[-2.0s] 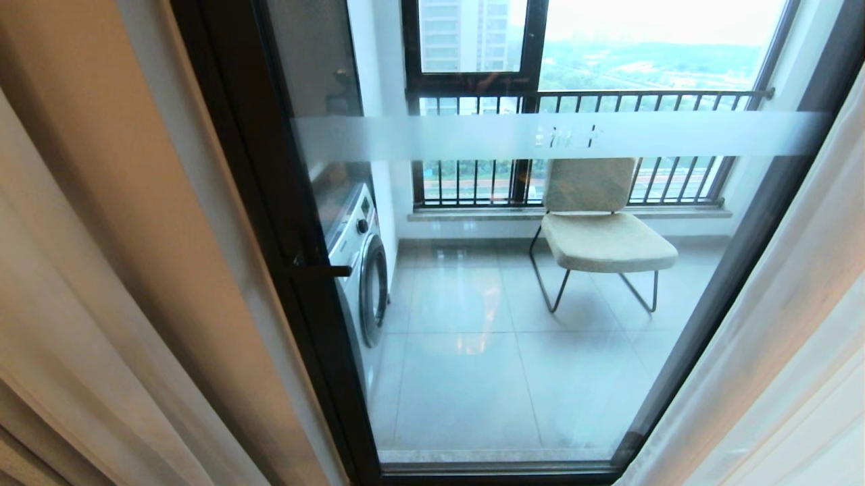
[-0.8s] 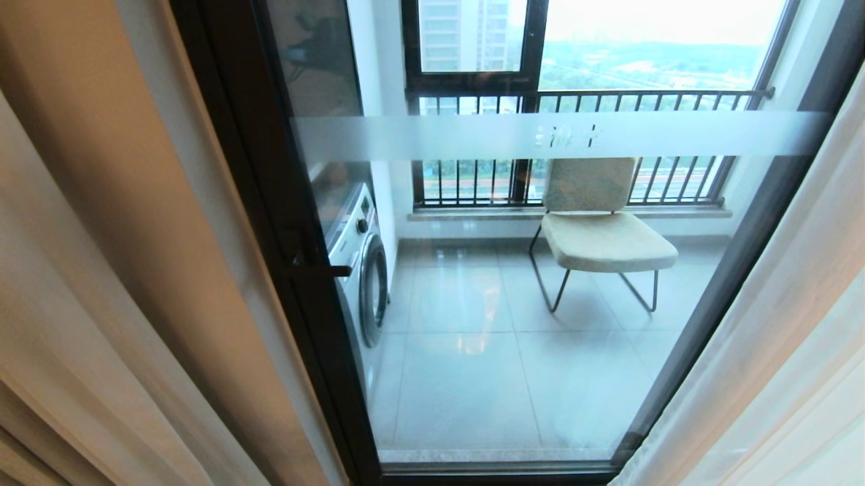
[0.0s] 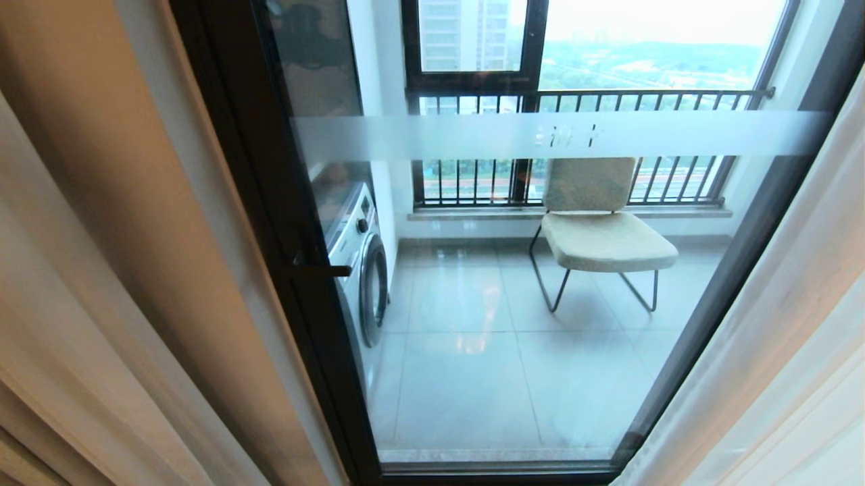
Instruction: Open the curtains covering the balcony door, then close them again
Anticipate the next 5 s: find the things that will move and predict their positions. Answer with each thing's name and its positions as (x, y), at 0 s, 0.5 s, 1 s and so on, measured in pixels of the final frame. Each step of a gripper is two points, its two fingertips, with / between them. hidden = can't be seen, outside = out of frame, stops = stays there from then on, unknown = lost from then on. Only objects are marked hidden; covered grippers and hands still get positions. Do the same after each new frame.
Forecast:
sheer white curtain panel: (84, 344) (84, 344) (84, 344) (84, 344) (84, 343) (85, 341) (87, 337) (88, 335) (90, 329) (92, 322) (98, 307)

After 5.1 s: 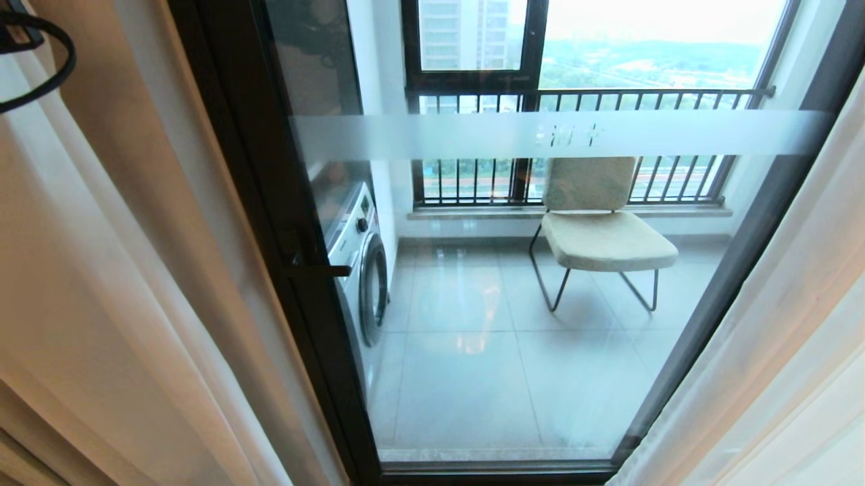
sheer white curtain panel: (99, 305) (106, 292) (110, 285) (114, 277) (118, 270) stops
left gripper: (16, 11)/(43, 4) (44, 18)/(69, 12) (68, 22)/(89, 16) (92, 26)/(109, 19) (116, 30)/(128, 23) (121, 29)/(133, 22) stops

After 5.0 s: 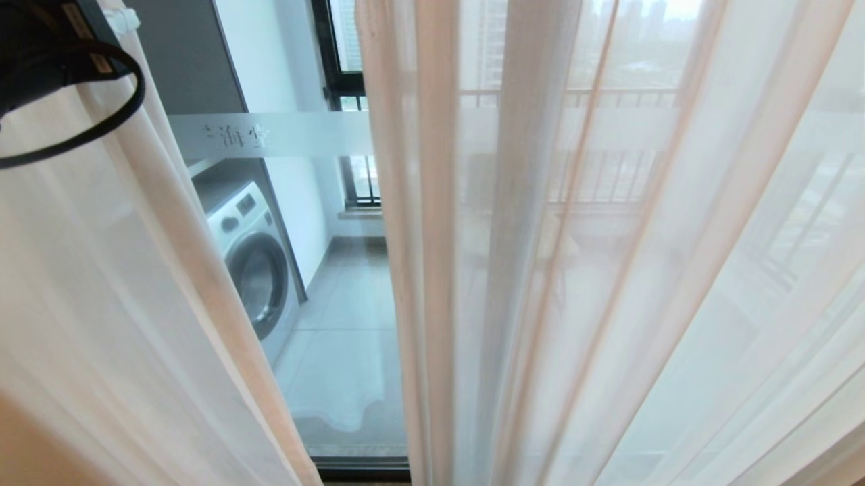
sheer white curtain panel: (119, 267) (118, 267) (118, 267) (118, 267) (122, 267) (125, 267) (127, 267) (129, 266) (150, 261) (177, 254) (155, 267)
left gripper: (126, 24)/(138, 18) (122, 18)/(134, 11) (127, 23)/(139, 16) (133, 30)/(145, 23) (146, 35)/(158, 28) (150, 33)/(162, 26) (151, 29)/(163, 23) (151, 18)/(164, 11) (215, 12)/(227, 5) (295, 11)/(307, 4) (215, 6)/(231, 2)

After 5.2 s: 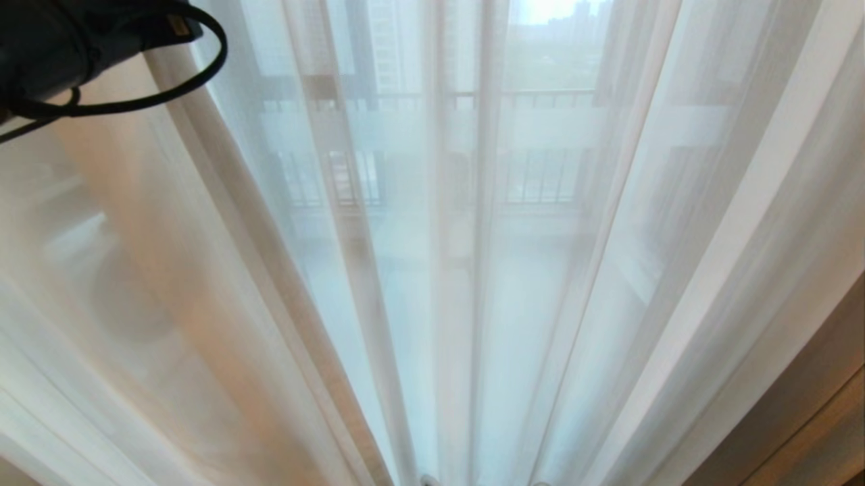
sheer white curtain panel: (145, 273) (110, 306) (102, 315) (96, 322) (91, 328) (89, 331) (86, 336) stops
left gripper: (178, 4)/(196, 1) (49, 13)/(78, 4) (30, 30)/(60, 19) (18, 47)/(50, 36) (13, 60)/(45, 47) (12, 68)/(40, 57) (1, 81)/(20, 72) outside outside outside outside

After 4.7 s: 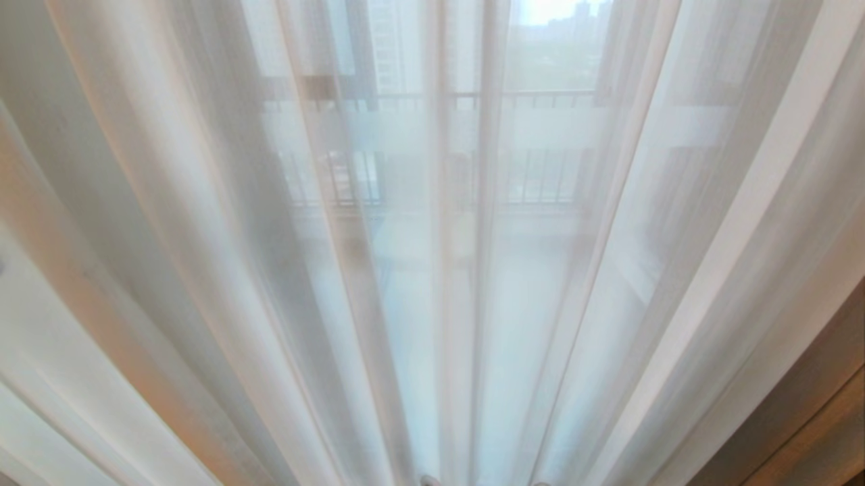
sheer white curtain panel: (85, 337) (85, 337) (85, 337) (85, 337) (85, 337) (85, 337) (85, 337) (85, 337) (106, 316) (131, 290) (157, 263)

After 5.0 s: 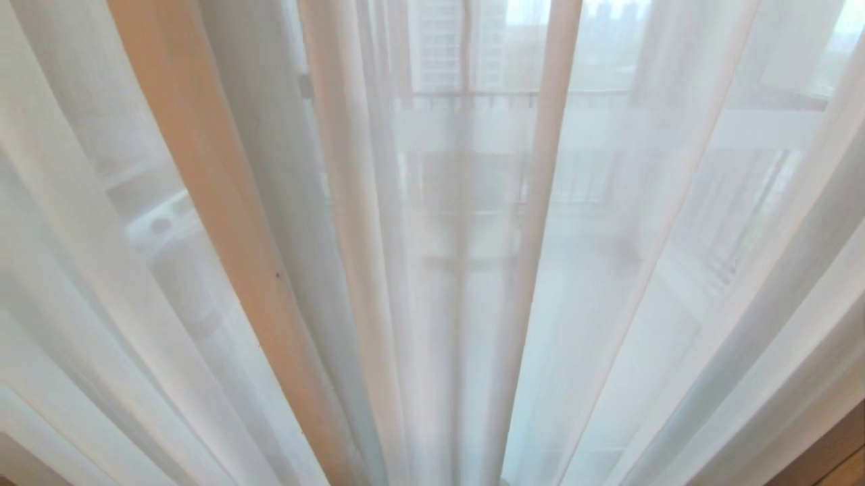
sheer white curtain panel: (157, 263) (196, 255) (236, 246) (276, 237) (324, 234) (380, 231) (435, 229) (464, 230) (484, 232) stops

